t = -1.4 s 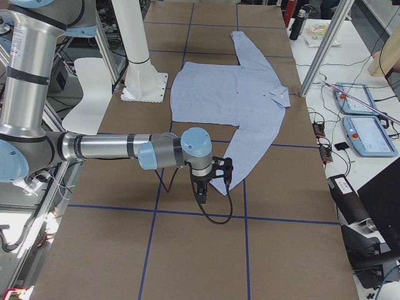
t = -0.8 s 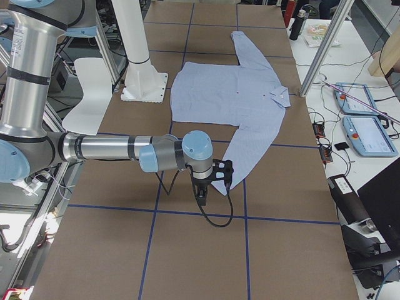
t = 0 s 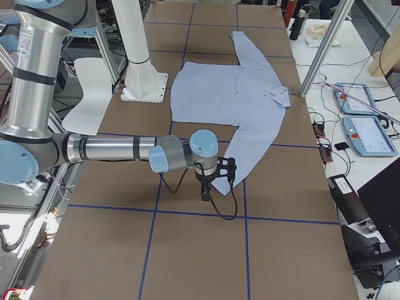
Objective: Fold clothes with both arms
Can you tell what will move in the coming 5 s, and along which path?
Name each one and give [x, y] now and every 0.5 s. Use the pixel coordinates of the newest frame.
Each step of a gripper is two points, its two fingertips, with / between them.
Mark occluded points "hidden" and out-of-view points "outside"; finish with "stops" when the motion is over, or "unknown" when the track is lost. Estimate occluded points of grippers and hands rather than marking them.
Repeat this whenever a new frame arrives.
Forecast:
light blue long-sleeved shirt: [234, 103] [234, 103] [234, 103] [234, 103] [234, 103] [234, 103] [234, 103] [234, 102] [234, 100] [233, 96] [232, 93]
robot's right gripper: [207, 177]/[206, 197] [222, 171]/[219, 190] [228, 169]/[220, 185] [223, 170]/[216, 183] [219, 173]/[211, 187] [218, 174]/[210, 188] [215, 179]/[213, 183] [218, 168]/[218, 168] [237, 133]/[237, 133] [248, 95]/[248, 95] [250, 79]/[250, 79]

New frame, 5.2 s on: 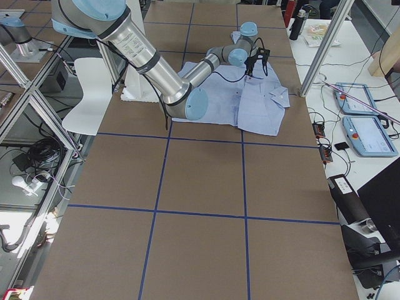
robot's left gripper: outside outside outside/[232, 1] [242, 14]/[241, 18] [239, 24]/[240, 28] [233, 30]/[235, 33] [233, 32]/[234, 35] [234, 34]/[234, 34] [244, 32]/[244, 32] [250, 44]/[250, 44] [249, 65]/[249, 65]
robot's right gripper: [250, 76]/[250, 76] [250, 73]/[250, 75] [251, 68]/[248, 77] [257, 81]/[250, 93] [260, 95]/[253, 107] [261, 98]/[253, 110] [262, 99]/[255, 111] [264, 99]/[256, 111] [265, 101]/[257, 113] [260, 108]/[252, 120] [259, 119]/[251, 132]

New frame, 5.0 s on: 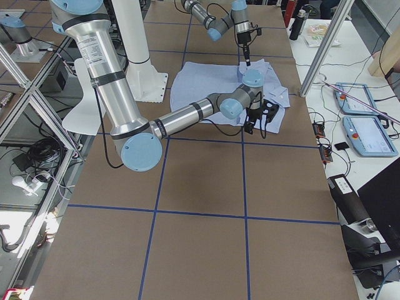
robot's left gripper: [249, 66]/[249, 66] [249, 78]/[249, 78] [246, 85]/[246, 85] [244, 91]/[244, 91] [244, 91]/[243, 93] [238, 75]/[238, 78] [232, 54]/[231, 55] stops
robot's right gripper: [259, 120]/[251, 133] [260, 124]/[251, 138] [257, 126]/[248, 139] [255, 127]/[246, 141] [255, 126]/[246, 139] [240, 117]/[231, 131] [211, 105]/[199, 116] [191, 106]/[179, 114] [186, 109]/[174, 116] [183, 113]/[172, 119] [181, 115]/[170, 121]

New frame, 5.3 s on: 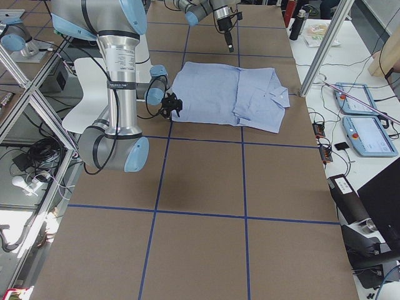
robot's left gripper: [233, 51]/[232, 53] [232, 50]/[231, 52] [214, 47]/[214, 49] [193, 52]/[194, 56] [187, 57]/[189, 61] [188, 61]/[189, 65] [187, 62]/[188, 65] [186, 63]/[187, 66] [186, 64]/[186, 65] [185, 61]/[185, 61] [178, 55]/[178, 55]
robot's right gripper: [179, 116]/[171, 121] [175, 117]/[175, 118] [174, 118]/[174, 118] [174, 118]/[173, 119] [174, 118]/[173, 118] [173, 118]/[173, 118] [173, 118]/[173, 118] [173, 118]/[173, 118] [173, 118]/[173, 119] [173, 116]/[173, 117] [171, 112]/[171, 112]

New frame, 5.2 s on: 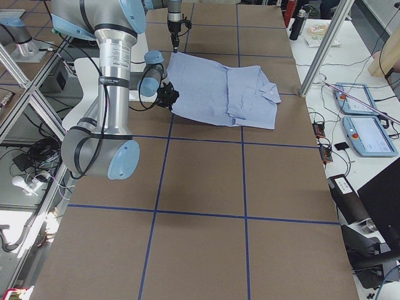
light blue long-sleeved shirt: [223, 92] [229, 93] [235, 93] [241, 93] [246, 93] [247, 95] stops
robot's left gripper: [176, 53]/[176, 53] [194, 45]/[194, 45] [217, 35]/[217, 36] [231, 34]/[231, 34] [248, 45]/[248, 45] [258, 56]/[258, 56] [262, 59]/[262, 59] [261, 60]/[261, 60] [260, 56]/[264, 57] [257, 50]/[261, 50] [255, 49]/[260, 48]
robot's right gripper: [171, 110]/[171, 110] [192, 102]/[192, 102] [222, 96]/[222, 96] [245, 101]/[244, 101] [259, 108]/[258, 108] [267, 115]/[266, 116] [271, 122]/[271, 122] [272, 122]/[271, 123] [278, 111]/[263, 117] [247, 113]/[232, 119] [232, 117]/[218, 123]

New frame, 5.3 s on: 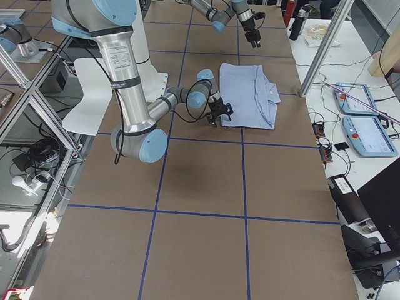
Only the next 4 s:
robot's right gripper: [230, 120]/[217, 126] [230, 121]/[218, 126] [228, 121]/[220, 124] [224, 123]/[224, 123] [225, 123]/[225, 123] [226, 123]/[224, 124] [230, 122]/[220, 126] [229, 123]/[221, 127] [225, 125]/[225, 125]

